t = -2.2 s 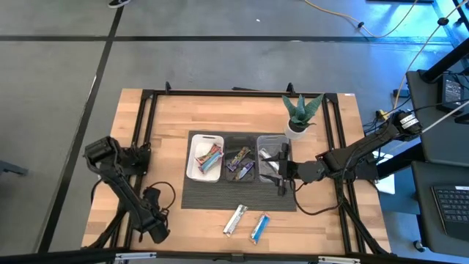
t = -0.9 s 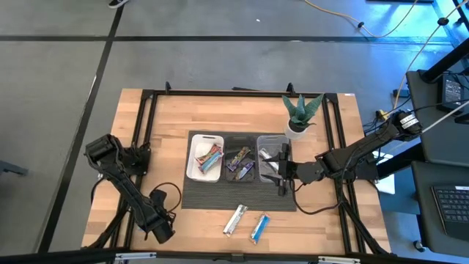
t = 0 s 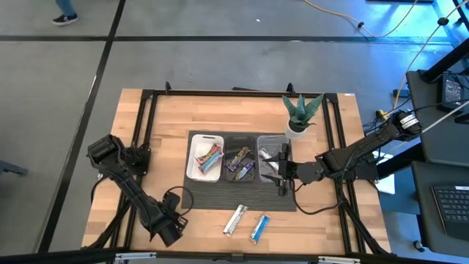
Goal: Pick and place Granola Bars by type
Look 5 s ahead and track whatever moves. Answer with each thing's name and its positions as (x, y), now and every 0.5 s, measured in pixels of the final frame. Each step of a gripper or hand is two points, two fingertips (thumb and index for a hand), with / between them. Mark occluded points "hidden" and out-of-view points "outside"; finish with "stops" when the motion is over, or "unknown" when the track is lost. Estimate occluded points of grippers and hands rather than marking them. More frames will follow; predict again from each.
robot's left gripper: (167, 211)/(173, 215) (164, 212)/(170, 216) (165, 213)/(169, 216) (166, 214)/(168, 216) (177, 206)/(179, 208) (203, 189)/(204, 191) (201, 149)/(203, 151) (212, 146)/(214, 147) (209, 146)/(212, 147) (208, 142)/(212, 146) (206, 144)/(209, 150)
robot's right gripper: (261, 174)/(263, 161) (261, 174)/(263, 161) (261, 174)/(263, 161) (261, 174)/(263, 161) (261, 174)/(262, 161) (261, 174)/(262, 161) (261, 174)/(262, 161) (261, 174)/(263, 161) (262, 174)/(263, 161) (261, 174)/(262, 161) (266, 204)/(259, 190)

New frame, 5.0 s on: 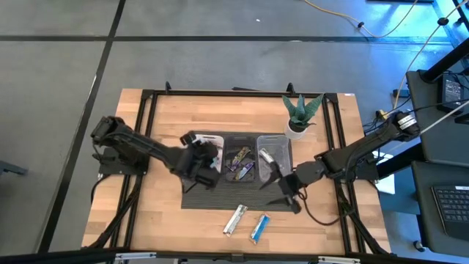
robot's left gripper: (206, 144)/(209, 150) (220, 182)/(221, 189) stops
robot's right gripper: (266, 204)/(259, 190) (263, 226)/(253, 209) (261, 234)/(252, 219) (263, 234)/(254, 219) (263, 234)/(254, 221) (261, 231)/(256, 223) (261, 231)/(256, 224) (261, 230)/(256, 224) (261, 216)/(258, 209) (259, 226)/(256, 219) (261, 228)/(258, 221)

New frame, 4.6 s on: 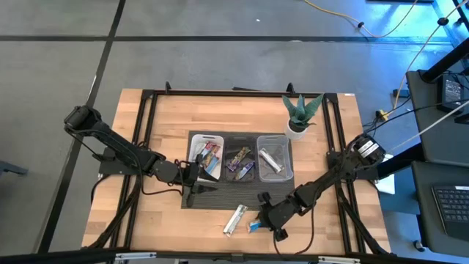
blue granola bar: (262, 223) (264, 225) (265, 224) (265, 221) (265, 220) (265, 221) (264, 221) (264, 221) (268, 207) (272, 175) (272, 169)
robot's right gripper: (259, 227)/(256, 219) (261, 228)/(258, 221) (261, 227)/(258, 222) (262, 207)/(261, 202) (261, 223)/(259, 218) (263, 228)/(259, 216) (262, 229)/(259, 217) (261, 224)/(260, 219) (261, 221)/(260, 215) (269, 167)/(271, 163) (269, 161)/(271, 157)

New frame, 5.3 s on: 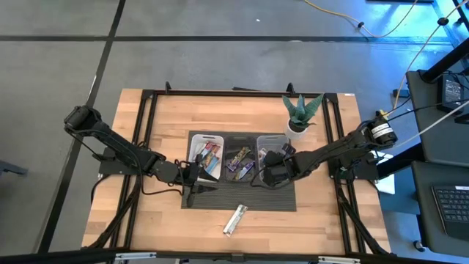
robot's right gripper: (269, 163)/(272, 159) (270, 166)/(274, 158) (268, 164)/(271, 154) (252, 204)/(246, 193) (243, 216)/(236, 206) (239, 224)/(232, 215) (238, 224)/(231, 215) stops

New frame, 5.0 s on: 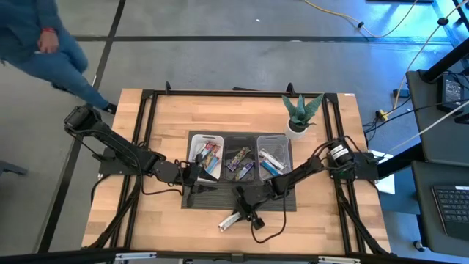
silver granola bar: (233, 219) (246, 191) (261, 167) (272, 156) stops
robot's right gripper: (235, 221)/(232, 216) (242, 212)/(240, 206) (269, 164)/(272, 158) (273, 157)/(277, 152) (273, 158)/(277, 154) (273, 161)/(278, 154) (272, 174)/(274, 165) (298, 135)/(304, 129) (313, 107)/(320, 100) (338, 77)/(350, 77) (333, 70)/(346, 70)

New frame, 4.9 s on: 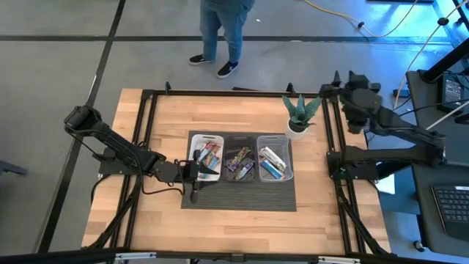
hand on the right: outside outside outside outside outside (327, 257)/(340, 257) (322, 253)/(336, 254) (313, 249)/(329, 251) (309, 249)/(325, 251) (308, 251)/(323, 253) (306, 252)/(321, 255)
robot's right gripper: (337, 71)/(350, 71) (326, 68)/(337, 68) (330, 72)/(342, 72) (325, 77)/(337, 75) (314, 79)/(324, 78) (313, 82)/(323, 84) (310, 87)/(319, 90) (302, 95)/(310, 99) (311, 99)/(318, 104) (309, 105)/(315, 110) (308, 105)/(315, 110)

